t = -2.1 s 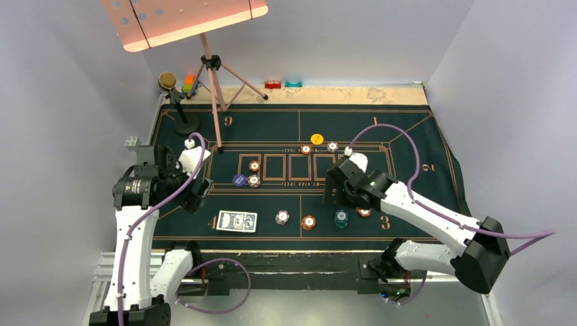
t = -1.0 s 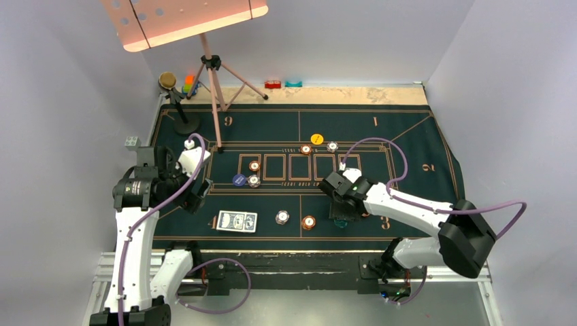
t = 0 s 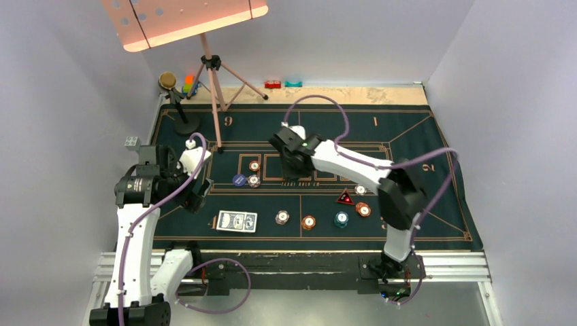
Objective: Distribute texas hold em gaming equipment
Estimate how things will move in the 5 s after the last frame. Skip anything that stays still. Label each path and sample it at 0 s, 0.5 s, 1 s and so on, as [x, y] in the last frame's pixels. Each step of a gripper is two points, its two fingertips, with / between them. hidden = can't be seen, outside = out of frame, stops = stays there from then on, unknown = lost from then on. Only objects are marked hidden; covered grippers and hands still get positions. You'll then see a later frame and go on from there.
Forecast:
teal poker chip: [341, 219] [341, 219] [341, 219] [341, 219] [341, 219] [341, 219] hidden hidden [331, 160] [329, 161] [324, 161]
right gripper: [288, 178]/[301, 177] [269, 172]/[282, 170] [266, 175]/[283, 172] [294, 184]/[313, 184] [324, 214]/[346, 215] [330, 221]/[350, 222] [332, 216]/[348, 217] [333, 199]/[347, 200] [329, 168]/[343, 169] [322, 163]/[339, 164] [319, 170]/[338, 171]

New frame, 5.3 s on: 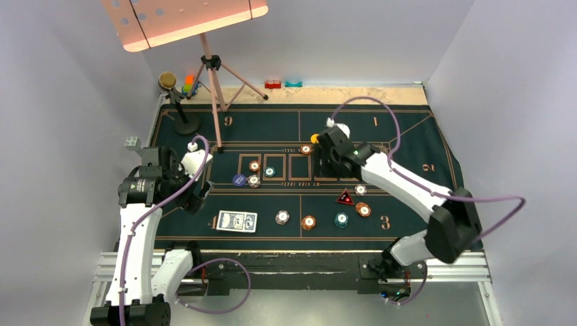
teal poker chip: [341, 220] [341, 220] [341, 220] [341, 218] hidden [382, 188] [379, 196] stops
left gripper: [193, 214]/[206, 193] [192, 214]/[206, 193] [192, 214]/[206, 194] [192, 215]/[206, 194] [192, 215]/[206, 194] [194, 216]/[208, 197] [201, 223]/[217, 205] [212, 230]/[222, 211] [221, 231]/[225, 210] [226, 233]/[230, 211] [229, 232]/[232, 211]
right gripper: [316, 175]/[337, 176] [324, 203]/[347, 205] [327, 220]/[351, 221] [331, 218]/[349, 219] [349, 199]/[363, 202] [376, 185]/[389, 191] [369, 184]/[389, 196] [329, 178]/[349, 181] [315, 172]/[334, 176] [318, 166]/[336, 171] [318, 163]/[337, 168]

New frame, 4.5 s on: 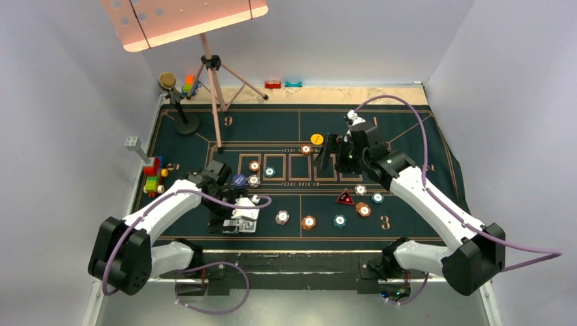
deck of playing cards: [237, 222] [237, 222] [237, 223] [246, 203] [252, 185] [252, 185] [252, 186] [251, 189] [250, 193] stops
left gripper: [226, 233]/[230, 211] [229, 232]/[232, 211] [231, 232]/[235, 212] [238, 214]/[240, 192] [243, 199]/[241, 176] [243, 199]/[240, 176] [243, 199]/[240, 176] [241, 204]/[238, 181] [239, 208]/[237, 185] [237, 209]/[234, 186] [237, 212]/[234, 189]
right gripper: [318, 166]/[336, 170] [318, 163]/[338, 168] [318, 162]/[338, 167] [304, 166]/[319, 175] [275, 176]/[284, 184] [260, 176]/[263, 185] [258, 176]/[261, 185] [257, 177]/[259, 186] [256, 180]/[257, 188] stops

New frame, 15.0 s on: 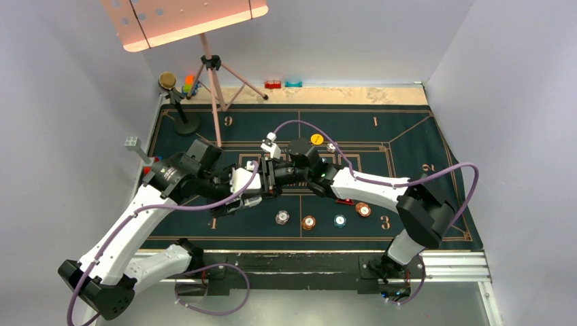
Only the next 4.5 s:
right gripper: [246, 188]/[248, 195] [250, 189]/[252, 194] [255, 188]/[257, 194] [260, 183]/[263, 191] [246, 190]/[248, 197] [247, 189]/[249, 196] [248, 188]/[250, 195] [249, 188]/[251, 195] [253, 190]/[254, 195] [260, 190]/[262, 193]

